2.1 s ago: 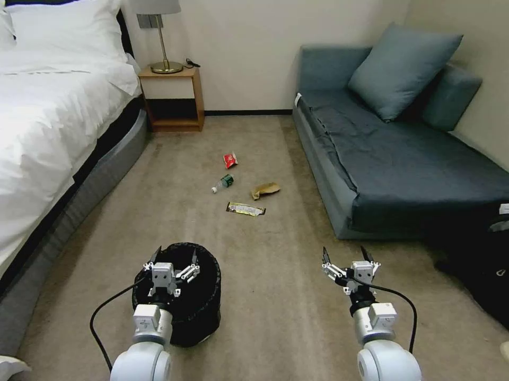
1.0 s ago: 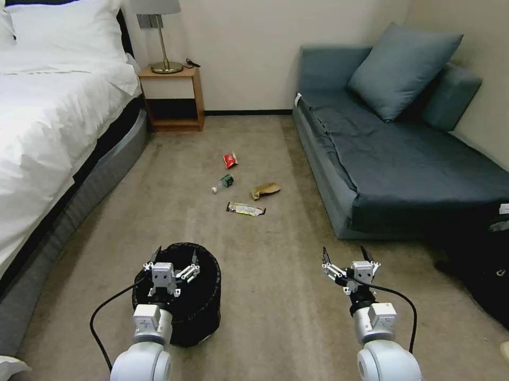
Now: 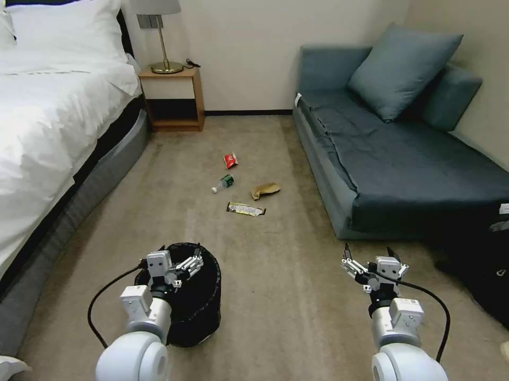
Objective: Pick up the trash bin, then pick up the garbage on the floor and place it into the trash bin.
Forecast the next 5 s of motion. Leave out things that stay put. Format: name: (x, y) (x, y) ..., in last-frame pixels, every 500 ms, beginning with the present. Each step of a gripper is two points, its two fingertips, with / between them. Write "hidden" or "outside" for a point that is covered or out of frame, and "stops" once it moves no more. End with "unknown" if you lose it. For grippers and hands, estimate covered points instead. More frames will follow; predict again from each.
black trash bin: (177, 294) (177, 294) (177, 294) (177, 294) (177, 294) (178, 294) (168, 285) (151, 274) (140, 269) (128, 264) (122, 262)
brown paper bag: (265, 190) (265, 190) (265, 190) (265, 190) (265, 190) (265, 190) (265, 190) (265, 192) (266, 197) (266, 202) (268, 230)
yellow foil wrapper: (246, 209) (246, 209) (246, 209) (246, 209) (246, 209) (246, 209) (246, 209) (246, 210) (246, 217) (246, 223) (245, 256)
plastic bottle with green label: (223, 183) (223, 183) (223, 183) (223, 183) (223, 183) (223, 183) (223, 183) (223, 184) (222, 189) (222, 194) (219, 220)
robot's left gripper: (165, 252)/(201, 248) (116, 264)/(156, 258) (99, 285)/(136, 274) (114, 290)/(148, 279) (124, 289)/(153, 280) (138, 288)/(150, 284) (142, 288)/(144, 287) (103, 264)/(104, 263) (88, 261)/(89, 261) (87, 262)/(88, 261) (80, 260)/(81, 260)
robot's right gripper: (389, 249)/(347, 246) (381, 249)/(340, 247) (368, 245)/(330, 244) (370, 245)/(332, 244) (372, 244)/(333, 242) (373, 244)/(334, 242) (371, 244)/(332, 242) (375, 233)/(336, 230) (362, 230)/(325, 230) (359, 230)/(322, 231) (354, 231)/(317, 233)

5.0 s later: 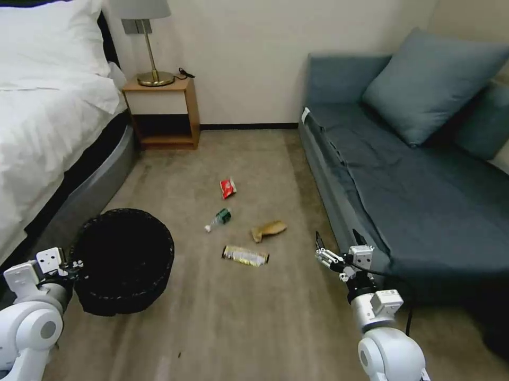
black trash bin: (122, 262) (122, 263) (122, 263) (122, 267) (120, 273) (116, 281) (113, 282) (114, 283) (116, 283) (122, 280) (128, 278)
brown paper bag: (268, 230) (270, 266) (270, 280) (270, 283) (270, 283) (271, 283) (274, 283) (274, 282) (273, 281) (243, 240) (213, 213)
yellow foil wrapper: (245, 256) (243, 298) (243, 316) stops
plastic bottle with green label: (219, 220) (213, 252) (210, 266) stops
robot's left gripper: (80, 260)/(81, 260) (79, 261)/(80, 260) (80, 261)/(81, 261) (80, 266)/(81, 266) (77, 274)/(78, 273) (72, 283)/(73, 283) (68, 284)/(69, 284) (73, 284)/(74, 283) (73, 283)/(74, 283) (75, 282)/(76, 281) (89, 276)/(90, 276)
robot's right gripper: (354, 231)/(317, 233) (352, 231)/(316, 234) (346, 230)/(309, 234) (290, 237)/(264, 249) (278, 245)/(273, 273) (259, 265)/(263, 293) (263, 263)/(269, 289) (264, 269)/(268, 285) (268, 279)/(268, 281) (270, 262)/(270, 262) (184, 207)/(184, 207)

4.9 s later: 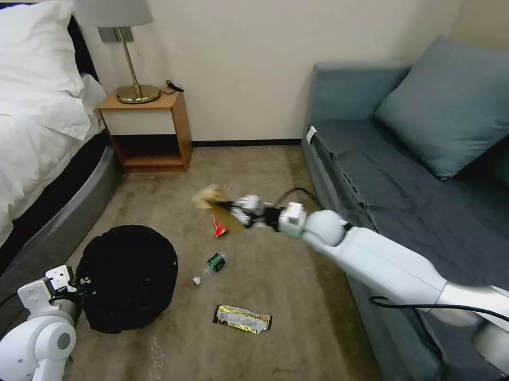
black trash bin: (127, 279) (132, 276) (138, 273) (138, 272) (132, 275) (131, 277) (131, 280) (129, 281) stops
brown paper bag: (219, 206) (191, 237) (163, 268) (144, 288) (137, 291) (135, 293) (134, 295) stops
robot's left gripper: (86, 278)/(87, 277) (97, 273)/(98, 272) (100, 271)/(101, 270) (94, 273)/(95, 273) (90, 274)/(91, 274) (89, 277)/(90, 276) (88, 280)/(89, 280) (86, 281)/(87, 281) stops
robot's right gripper: (213, 204)/(212, 204) (121, 252)/(121, 252) (139, 255)/(135, 264) (195, 182)/(178, 207) (247, 254)/(238, 284) (255, 298)/(249, 330) (262, 307)/(258, 336) (261, 310)/(257, 338) (257, 312)/(254, 336) (259, 317)/(257, 337) (262, 327)/(262, 333)

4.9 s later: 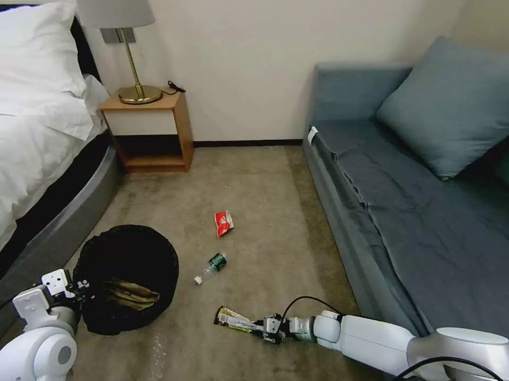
black trash bin: (126, 279) (127, 279) (130, 277) (132, 275) (135, 275) (138, 275) (140, 275) (139, 275) (138, 275) (134, 275) (129, 272)
brown paper bag: (130, 294) (131, 294) (134, 292) (136, 291) (139, 291) (142, 291) (144, 291) (143, 291) (143, 291) (141, 291) (137, 287)
yellow foil wrapper: (240, 321) (251, 317) (230, 247) (200, 231) (166, 250) (143, 267) (142, 273) (134, 275) (135, 278) (136, 280) (134, 276)
robot's left gripper: (82, 280)/(83, 279) (84, 280)/(85, 280) (83, 276)/(84, 275) (89, 275)/(90, 275) (91, 275)/(92, 275) (96, 276)/(97, 275) (98, 277)/(99, 276) (97, 276)/(98, 276) (96, 276)/(97, 275) (94, 277)/(95, 277) (91, 277)/(92, 276)
robot's right gripper: (261, 325)/(260, 335) (267, 321)/(267, 321) (261, 254)/(261, 254) (211, 233)/(211, 233) (193, 252)/(193, 252) (169, 257)/(169, 257) (166, 256)/(166, 256) (154, 257)/(157, 260) (137, 249)/(150, 270) (139, 179)/(143, 219) (251, 148)/(219, 168)

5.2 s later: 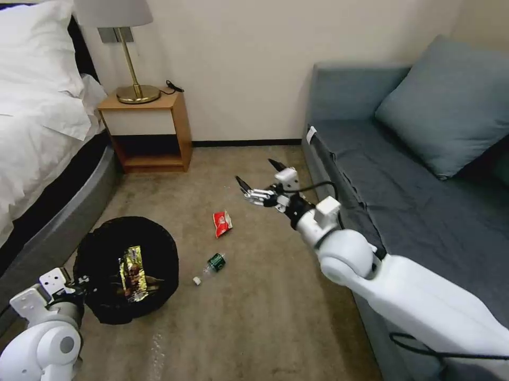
black trash bin: (126, 270) (122, 270) (119, 270) (114, 270) (108, 271) (103, 272) (105, 273) (104, 274) (107, 274) (107, 276) (111, 276)
brown paper bag: (135, 285) (133, 285) (130, 286) (126, 285) (120, 285) (115, 287) (117, 288) (115, 290) (119, 289) stops
yellow foil wrapper: (133, 274) (129, 274) (125, 275) (120, 275) (115, 275) (109, 276) (112, 277) (110, 278) (114, 278) (114, 280) (118, 280)
plastic bottle with green label: (210, 268) (210, 275) (209, 284) (206, 306) (203, 329) (202, 339) stops
robot's left gripper: (84, 277)/(85, 276) (78, 276)/(79, 276) (75, 277)/(76, 276) (70, 276)/(71, 276) (63, 278)/(64, 277) (57, 276)/(58, 276) (60, 281)/(61, 280) (59, 281)/(60, 280) (63, 282)/(64, 282) (63, 284)/(64, 283) (68, 283)/(69, 282)
robot's right gripper: (271, 163)/(238, 180) (273, 180)/(241, 198) (268, 185)/(237, 204) (264, 187)/(234, 207) (252, 200)/(223, 222) (233, 229)/(213, 257) (202, 295)/(216, 325) (205, 312)/(224, 338) (198, 319)/(216, 344) (200, 326)/(214, 344) (208, 327)/(213, 335)

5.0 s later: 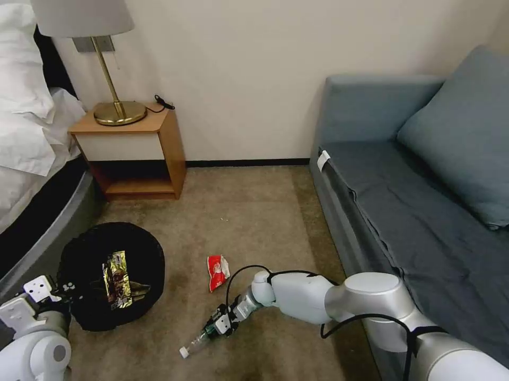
black trash bin: (111, 276) (113, 276) (126, 271) (130, 271) (133, 271) (136, 271) (131, 271) (118, 272) (118, 273) (120, 272) (122, 271)
brown paper bag: (122, 291) (123, 291) (134, 287) (138, 287) (140, 286) (142, 286) (138, 286) (128, 286) (127, 287) (129, 286) (131, 284)
yellow foil wrapper: (118, 280) (118, 281) (134, 277) (137, 277) (140, 277) (140, 279) (128, 283) (116, 284) (115, 285) (117, 284) (119, 283)
plastic bottle with green label: (204, 336) (204, 294) (146, 242) (130, 262) (134, 272) (136, 283) (134, 292) (128, 291) (130, 290) (133, 289) (134, 287)
robot's left gripper: (68, 283)/(69, 282) (70, 282)/(72, 282) (84, 276)/(85, 276) (88, 275)/(89, 275) (92, 276)/(93, 275) (95, 275)/(96, 275) (89, 276)/(89, 276) (74, 278)/(75, 277) (75, 277)/(76, 276) (77, 277)/(78, 276) (80, 276)/(81, 276)
robot's right gripper: (208, 327)/(213, 335) (210, 284)/(212, 289) (160, 237)/(162, 243) (145, 253)/(147, 259) (131, 260)/(138, 273) (125, 247)/(140, 278) (122, 201)/(130, 239) (204, 172)/(181, 200) (242, 192)/(214, 210) (263, 193)/(231, 204) (315, 197)/(278, 204)

